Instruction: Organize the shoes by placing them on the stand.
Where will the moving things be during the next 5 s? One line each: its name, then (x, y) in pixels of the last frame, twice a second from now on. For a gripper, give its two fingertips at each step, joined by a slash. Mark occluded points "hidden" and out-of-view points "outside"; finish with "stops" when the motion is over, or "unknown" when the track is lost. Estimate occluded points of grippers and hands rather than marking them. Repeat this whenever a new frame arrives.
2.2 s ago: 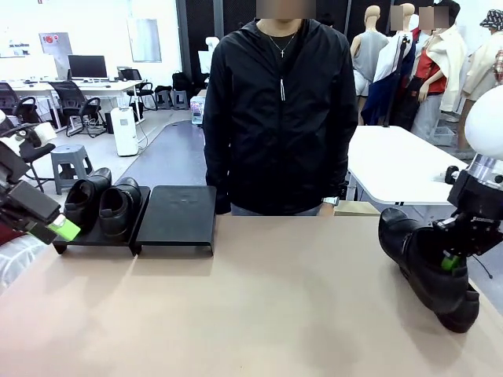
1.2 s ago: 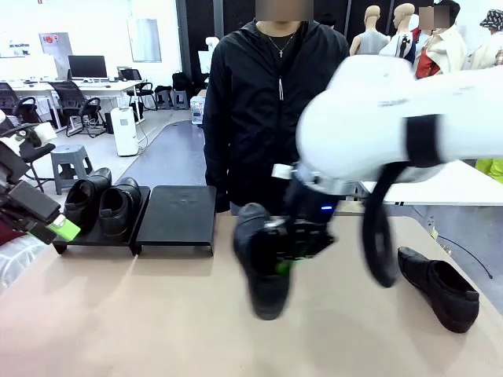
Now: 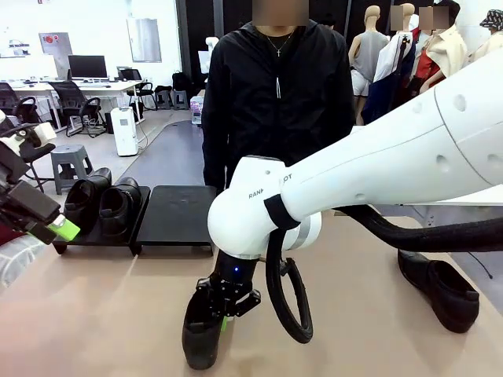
robot's left gripper: (71, 235)/(52, 238) (71, 235)/(52, 238) (71, 235)/(52, 238) (71, 235)/(52, 238) (71, 235)/(52, 238) (71, 235)/(52, 238) (71, 235)/(52, 238) (169, 259)/(124, 269) (296, 291)/(236, 301) (284, 296)/(226, 302) (260, 278)/(215, 282)
robot's right gripper: (220, 327)/(218, 327) (227, 320)/(208, 315) (329, 278)/(290, 269) (472, 269)/(450, 243) (475, 262)/(459, 232) stops

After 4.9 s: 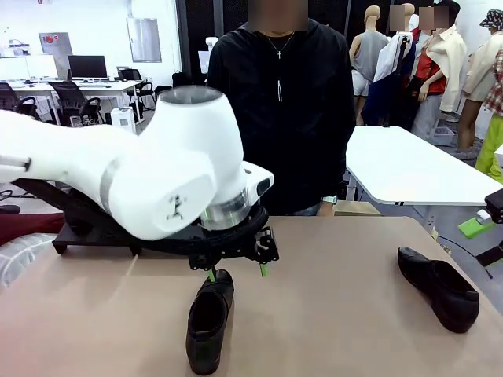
black leather shoe: (209, 322) (209, 322) (209, 322) (209, 322) (209, 321) (211, 320) (210, 312) (183, 300) (160, 259) (150, 207) (153, 203)
robot's left gripper: (263, 273)/(217, 276) (248, 323)/(205, 325) (252, 326)/(212, 330) (241, 323)/(216, 325) (229, 317)/(226, 317) (228, 314)/(226, 314) (234, 310)/(232, 309) (202, 308)/(200, 307) (169, 239)/(166, 239) (162, 201)/(161, 201) (166, 204)/(164, 204)

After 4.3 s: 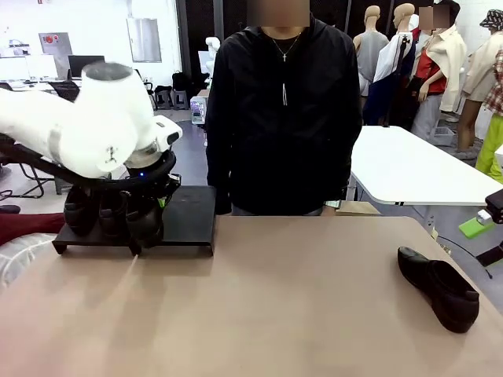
black leather shoe: (149, 208) (152, 204) (155, 200) (159, 196) (163, 204) (165, 207) stops
robot's left gripper: (162, 203)/(160, 203) (166, 203)/(165, 203) (171, 197)/(169, 197) (170, 191)/(169, 190) (174, 201)/(169, 200) (180, 195)/(160, 192) (204, 209)/(174, 202) (137, 200)/(127, 200) (53, 222)/(45, 234) (68, 240)/(57, 252) (64, 235)/(54, 248)

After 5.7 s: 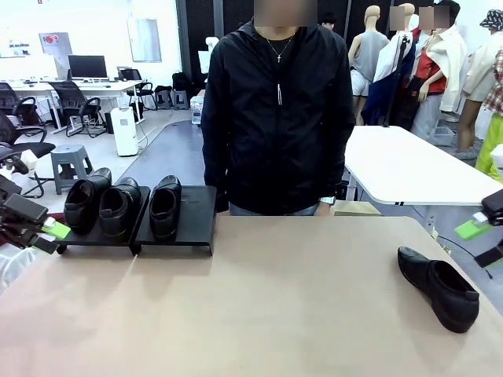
black leather shoe: (441, 289) (441, 289) (441, 289) (441, 289) (441, 289) (441, 289) (440, 289) (437, 290) (440, 285) (456, 268) (432, 261)
robot's right gripper: (473, 264)/(455, 236) (413, 263)/(379, 265) (440, 264)/(406, 263) (446, 268)/(411, 266) (459, 291)/(421, 286) (445, 294)/(409, 286) (432, 292)/(414, 288) (423, 290)/(421, 289) (425, 284)/(423, 284) (456, 252)/(454, 251) (452, 258)/(451, 258)

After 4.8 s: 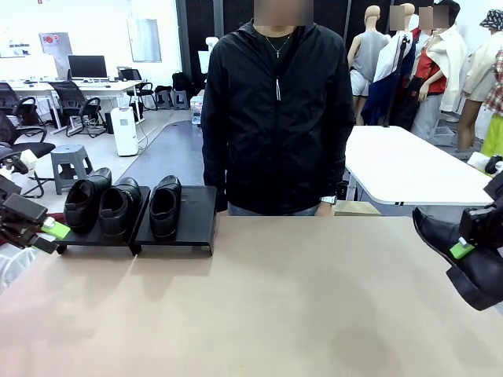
black leather shoe: (465, 258) (382, 265) (298, 273) (249, 301) (234, 311) (231, 314) (229, 317) stops
robot's left gripper: (63, 235)/(53, 248) (64, 235)/(53, 248) (64, 235)/(53, 248) (64, 235)/(53, 248) (63, 235)/(53, 248) (63, 235)/(53, 248) (63, 235)/(53, 248) (63, 235)/(53, 248) (63, 235)/(53, 248) (63, 235)/(53, 248) (188, 259)/(156, 265)
robot's right gripper: (455, 255)/(453, 254) (425, 254)/(423, 254) (284, 275)/(281, 276) (231, 304)/(229, 304) (218, 310)/(215, 310) (226, 291)/(203, 289) (348, 249)/(307, 242) (472, 273)/(446, 255) (453, 272)/(424, 259) stops

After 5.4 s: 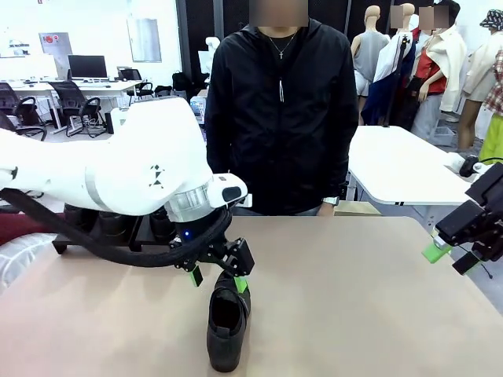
black leather shoe: (229, 319) (229, 319) (229, 319) (229, 319) (229, 319) (229, 316) (227, 299) (207, 268) (204, 275) (196, 207) (204, 196)
robot's left gripper: (242, 289)/(202, 283) (240, 294)/(201, 288) (229, 302)/(187, 305) (226, 309)/(187, 314) (219, 314)/(199, 316) (213, 315)/(211, 316) (218, 293)/(215, 293) (186, 267)/(183, 267) (186, 267)/(184, 267) (184, 194)/(182, 194) (193, 193)/(192, 193)

